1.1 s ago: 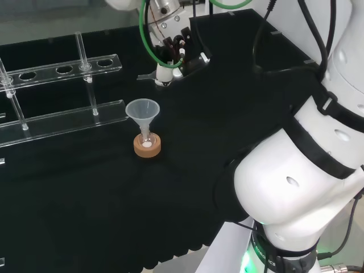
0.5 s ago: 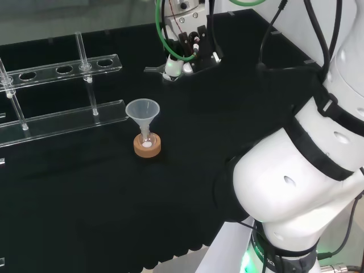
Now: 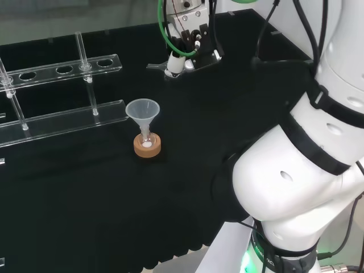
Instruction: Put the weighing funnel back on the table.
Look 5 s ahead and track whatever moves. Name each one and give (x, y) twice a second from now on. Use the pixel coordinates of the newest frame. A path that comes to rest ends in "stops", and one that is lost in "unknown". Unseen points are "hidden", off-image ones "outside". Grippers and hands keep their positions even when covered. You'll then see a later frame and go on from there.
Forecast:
small glass weighing funnel: (166, 67) (164, 67) (163, 74) (163, 84) (162, 92) (160, 97) (158, 98) (156, 98) stops
robot's hand: (176, 70) (173, 68) (171, 76) (170, 85) (169, 93) (166, 97) (164, 100) (161, 99) stops

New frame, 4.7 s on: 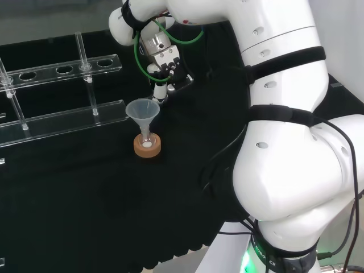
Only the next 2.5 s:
robot's hand: (161, 99) (161, 101) (160, 100) (156, 95) (158, 82) (160, 69)

